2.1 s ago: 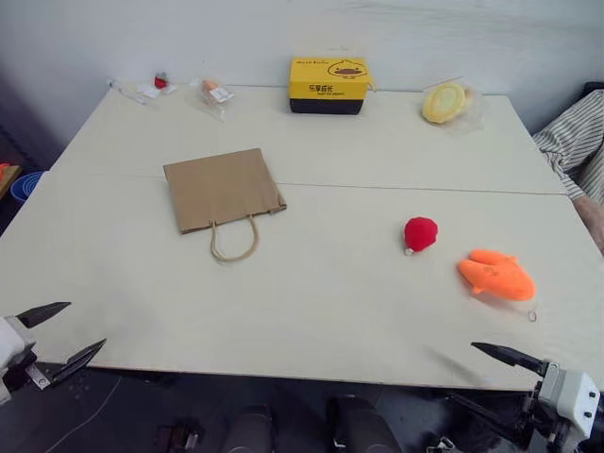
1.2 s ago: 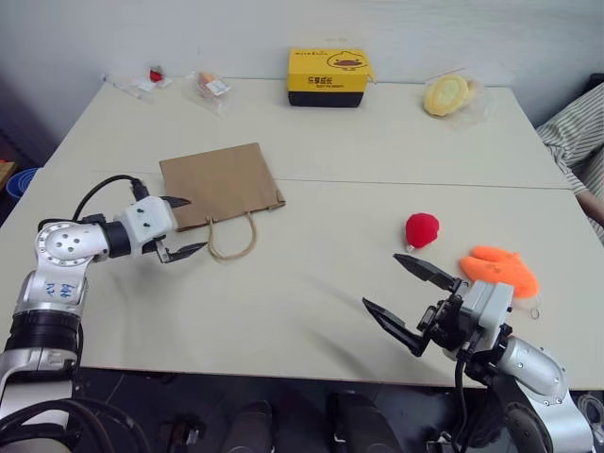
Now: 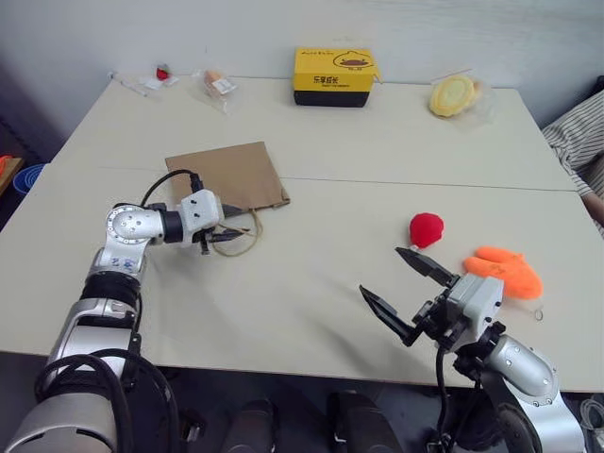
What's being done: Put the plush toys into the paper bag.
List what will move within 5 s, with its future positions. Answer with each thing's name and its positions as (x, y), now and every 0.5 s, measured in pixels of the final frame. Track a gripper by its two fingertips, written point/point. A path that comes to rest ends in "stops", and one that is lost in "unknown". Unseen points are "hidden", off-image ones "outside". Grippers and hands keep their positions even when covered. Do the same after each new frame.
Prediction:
brown paper bag: (226, 187) (246, 196) (284, 219) (307, 228) (304, 235) (297, 242) (303, 247) (306, 252) (305, 253) stops
orange plush fish: (499, 273) (499, 273) (499, 273) (499, 273) (499, 273) (499, 273) (499, 273) (499, 273) (498, 272) (480, 263) (404, 257)
left gripper: (243, 210)/(250, 229) (283, 191)/(283, 195) (312, 168)/(313, 173) (338, 162)/(339, 166) (332, 120)/(333, 124) (342, 133)/(343, 137) (346, 156)/(347, 160) (348, 175)/(349, 180) (351, 175)/(352, 180) (347, 170)/(348, 174) (352, 170)/(353, 174)
right gripper: (395, 248)/(360, 285) (359, 251)/(337, 275) (307, 246)/(305, 250) (297, 232)/(295, 237) (306, 250)/(305, 254) (303, 242)/(300, 251) (412, 267)/(383, 291) (565, 311)/(514, 337) (538, 269)/(504, 299) (491, 262)/(486, 275) (414, 252)/(411, 265)

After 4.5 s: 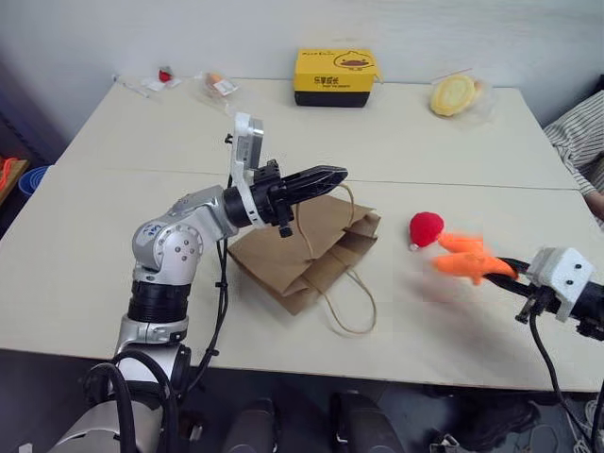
brown paper bag: (305, 251) (301, 251) (296, 251) (297, 251) (302, 253) (304, 253) (298, 253) (300, 252) (293, 248) (282, 245) (276, 247)
orange plush fish: (474, 260) (399, 257) (324, 254) (303, 255) (307, 256) (308, 257) (303, 256) (305, 256) (301, 253) (293, 251) (285, 253)
red plush toy: (423, 231) (423, 231) (423, 231) (423, 231) (423, 231) (423, 231) (423, 230) (415, 235) (368, 258) (324, 234) (312, 235)
left gripper: (346, 170)/(347, 174) (353, 170)/(354, 174) (359, 170)/(360, 175) (359, 166)/(360, 172) (353, 164)/(354, 169) (346, 165)/(347, 170) (350, 160)/(351, 164) (347, 156)/(348, 161) (343, 145)/(344, 149) (352, 157)/(353, 160) (348, 159)/(349, 163)
right gripper: (486, 259)/(481, 273) (409, 251)/(406, 264) (332, 244)/(330, 256) (310, 242)/(309, 263) (362, 241)/(353, 290) (481, 257)/(450, 293) (472, 225)/(440, 250) (412, 225)/(404, 236) (369, 248)/(367, 257) (320, 226)/(317, 233) (316, 228)/(306, 243)

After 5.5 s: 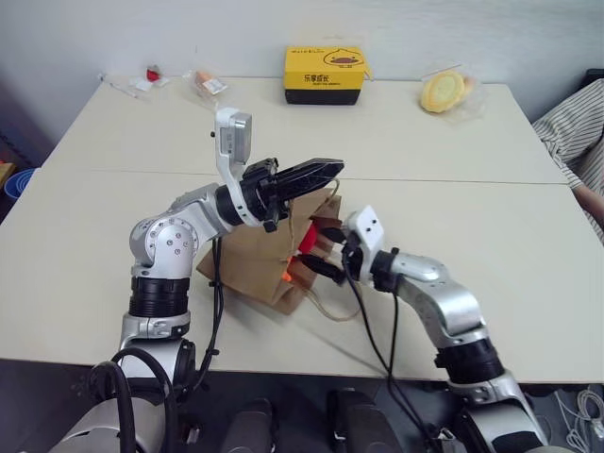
brown paper bag: (273, 249) (271, 242) (268, 232) (270, 228) (277, 228) (306, 227) (349, 225) (361, 221) (363, 222) (367, 222) (357, 216)
orange plush fish: (278, 258) (277, 252) (274, 245) (275, 241) (279, 241) (308, 238) (355, 233) (364, 233) (366, 233) (369, 233) (355, 228)
red plush toy: (303, 238) (298, 229) (292, 219) (293, 214) (300, 214) (325, 208) (361, 198) (373, 200) (375, 200) (377, 201) (365, 197)
left gripper: (343, 161)/(343, 166) (319, 143)/(320, 147) (291, 118)/(292, 122) (278, 105)/(280, 109) (276, 98)/(278, 102) (288, 111)/(290, 116) (311, 137)/(312, 141) (304, 146)/(319, 170) (295, 156)/(312, 185) (296, 221)/(315, 260) (321, 231)/(344, 272)
right gripper: (318, 230)/(297, 256) (334, 263)/(320, 284) (342, 297)/(336, 305) (334, 287)/(332, 290) (331, 262)/(330, 265) (347, 214)/(346, 218) (364, 147)/(362, 151) (394, 169)/(394, 175) (420, 225)/(412, 242) (404, 269)/(401, 276) (357, 260)/(355, 264)

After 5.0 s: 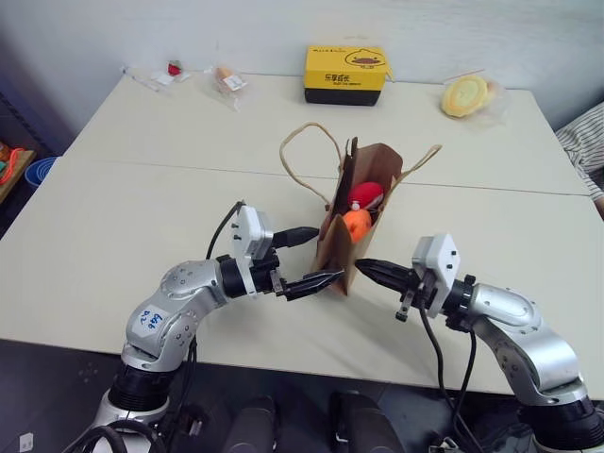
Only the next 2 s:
brown paper bag: (357, 216) (343, 214) (347, 213) (339, 238) (338, 258)
orange plush fish: (355, 228) (340, 226) (341, 226) hidden hidden
left gripper: (321, 231)/(344, 272) (326, 215)/(353, 252) (322, 218)/(335, 234) (300, 238)/(304, 243) (288, 245)/(292, 249)
right gripper: (357, 260)/(355, 264) (331, 255)/(329, 259) (319, 254)/(318, 257) (362, 279)/(361, 282) (436, 294)/(434, 297)

